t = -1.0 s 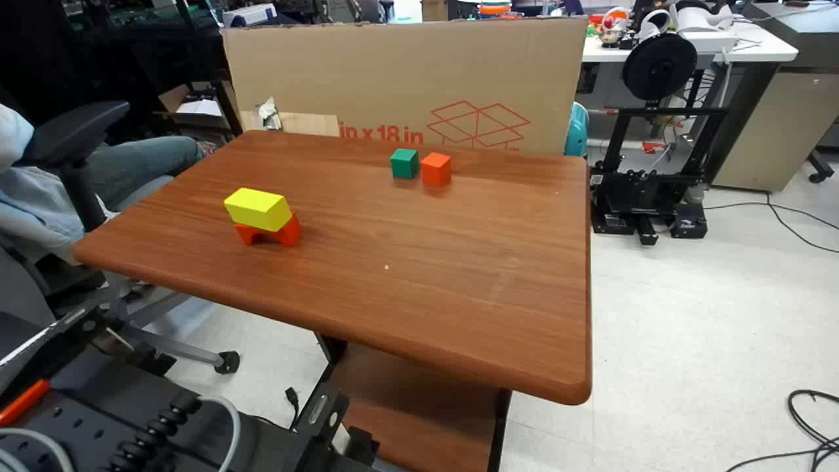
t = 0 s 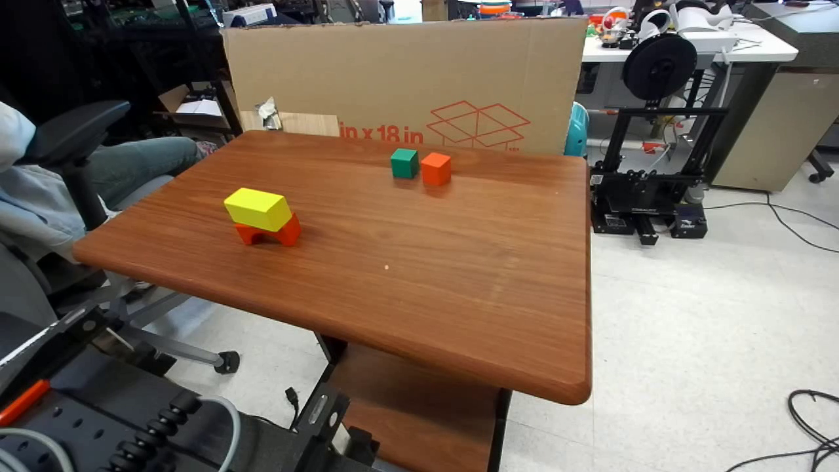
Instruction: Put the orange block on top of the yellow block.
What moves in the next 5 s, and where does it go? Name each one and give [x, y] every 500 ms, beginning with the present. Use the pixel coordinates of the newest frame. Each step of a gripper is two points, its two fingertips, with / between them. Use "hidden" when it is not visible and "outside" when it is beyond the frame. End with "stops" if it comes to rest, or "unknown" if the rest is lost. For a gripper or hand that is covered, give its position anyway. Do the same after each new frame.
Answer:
gripper: outside outside outside outside outside [440, 69]/[353, 67] [458, 127]/[384, 120] [466, 156]/[398, 142] [473, 157]/[410, 142] [476, 155]/[414, 140] [481, 166]/[421, 151]

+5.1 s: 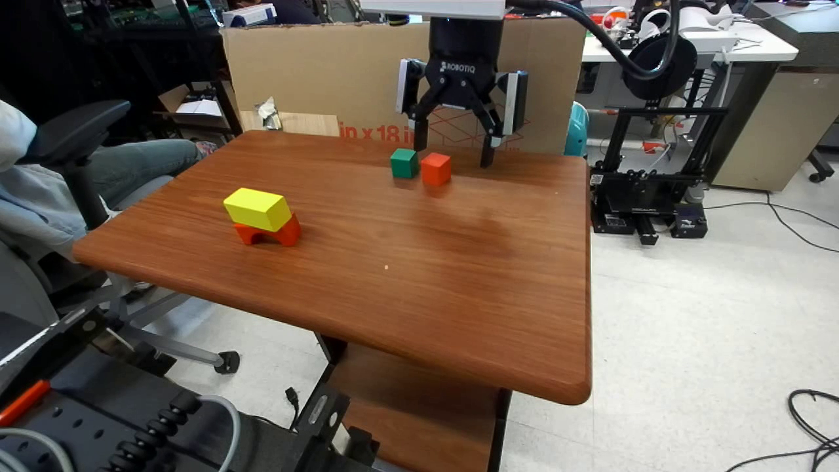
orange cube: [435, 169] [435, 169] [435, 169] [441, 171] [444, 168] [411, 139] [326, 111] [262, 124] [254, 140] [250, 164] [251, 177]
gripper: [482, 168]/[422, 153] [483, 172]/[424, 157] [481, 174]/[422, 159] [472, 181]/[425, 169] [455, 180]/[435, 175] [433, 145]/[411, 143] [338, 117]/[314, 116] [274, 131]/[249, 128] [268, 148]/[244, 143] [261, 174]/[239, 168] [260, 182]/[240, 178]

